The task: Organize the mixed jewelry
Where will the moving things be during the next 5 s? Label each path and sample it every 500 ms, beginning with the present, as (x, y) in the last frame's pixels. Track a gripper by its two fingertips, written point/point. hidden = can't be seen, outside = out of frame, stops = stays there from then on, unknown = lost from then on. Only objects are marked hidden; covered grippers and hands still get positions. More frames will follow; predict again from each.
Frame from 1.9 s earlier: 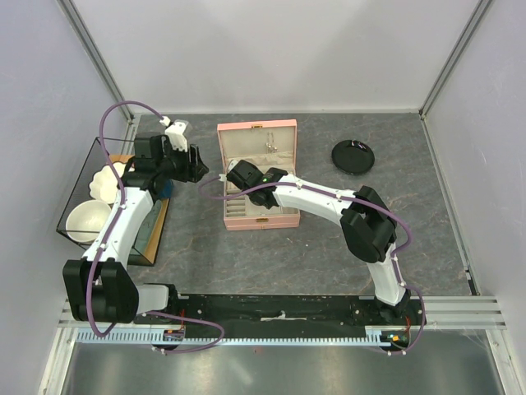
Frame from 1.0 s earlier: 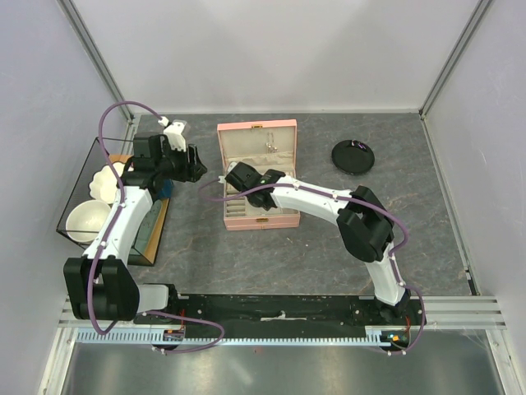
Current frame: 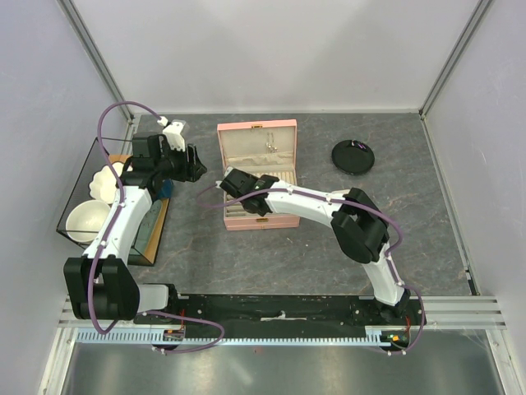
robot's left gripper: (193, 166)/(206, 169) (191, 166)/(205, 168) (191, 166)/(204, 168) (191, 166)/(205, 168) (188, 166)/(201, 168) (186, 165)/(199, 167) (182, 163)/(196, 165) (187, 165)/(200, 167) stops
robot's right gripper: (274, 191)/(274, 191) (273, 192)/(273, 192) (272, 192)/(272, 192) (272, 192)/(272, 192) (270, 194)/(271, 191) (268, 196)/(270, 192) (269, 193)/(272, 189) (293, 234)/(296, 231) (283, 241)/(287, 237) stops

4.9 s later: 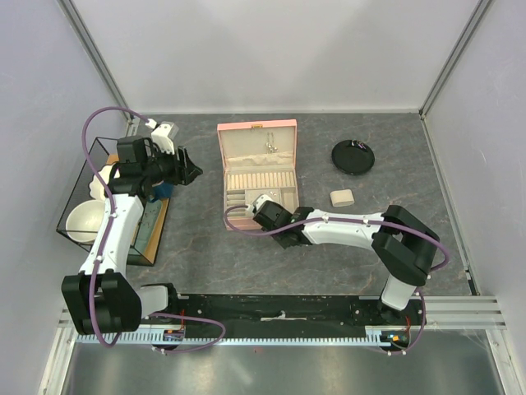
robot's left gripper: (189, 168)/(201, 170) (190, 168)/(202, 171) (189, 168)/(202, 171) (188, 168)/(201, 170) (188, 168)/(200, 170) (187, 168)/(199, 170) (187, 168)/(199, 170) (185, 168)/(197, 170) (184, 168)/(196, 170) (181, 163)/(193, 164) (181, 162)/(193, 163)
robot's right gripper: (285, 238)/(289, 234) (289, 242)/(293, 238) (289, 241)/(293, 237) (289, 240)/(292, 237) (288, 239)/(289, 239) (288, 239)/(288, 239) (277, 228)/(277, 228) (272, 193)/(272, 193) (272, 183)/(272, 183) (267, 184)/(267, 184) (265, 185)/(265, 185)

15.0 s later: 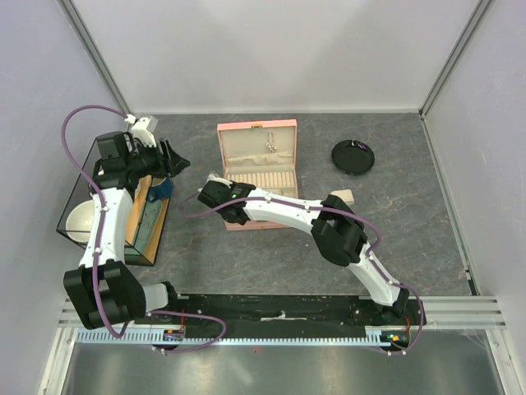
robot's left gripper: (177, 162)/(189, 162) (177, 162)/(188, 162) (174, 156)/(186, 157) (176, 148)/(189, 148) (189, 140)/(206, 143) (194, 122)/(218, 128) (195, 105)/(220, 114) (218, 119)/(235, 135) (222, 123)/(237, 140) (219, 117)/(234, 135) (214, 119)/(230, 138)
robot's right gripper: (259, 195)/(260, 192) (258, 197)/(259, 194) (257, 191)/(261, 185) (277, 164)/(299, 151) (320, 126)/(354, 123) (334, 124)/(369, 124) (327, 121)/(361, 119) (321, 126)/(355, 123) (319, 151)/(350, 147) (322, 195)/(350, 194) (326, 211)/(352, 213)

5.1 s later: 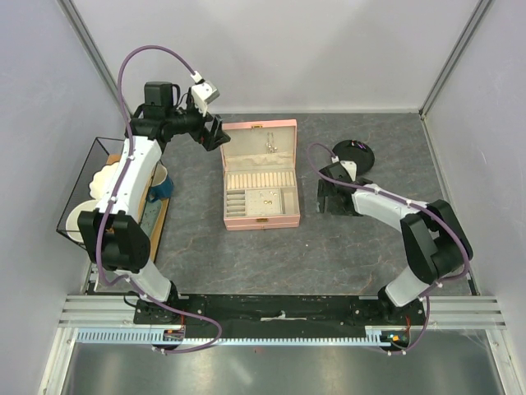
small beige cushion: hidden hidden (342, 197) (340, 197) (332, 188) (303, 182) (288, 194) (288, 197) stops
robot's left gripper: (214, 119)/(230, 138) (213, 118)/(229, 138) (213, 119)/(229, 139) (211, 120)/(227, 140) (206, 121)/(223, 141) (196, 117)/(217, 137) (193, 120)/(214, 138) stops
robot's right gripper: (325, 210)/(351, 212) (326, 204)/(351, 207) (328, 192)/(352, 196) (329, 194)/(348, 198) (330, 189)/(342, 191) (293, 175)/(306, 174) (282, 192)/(294, 190) (280, 196)/(293, 194) (282, 198)/(295, 196) (279, 199)/(296, 196) (275, 199)/(297, 196)

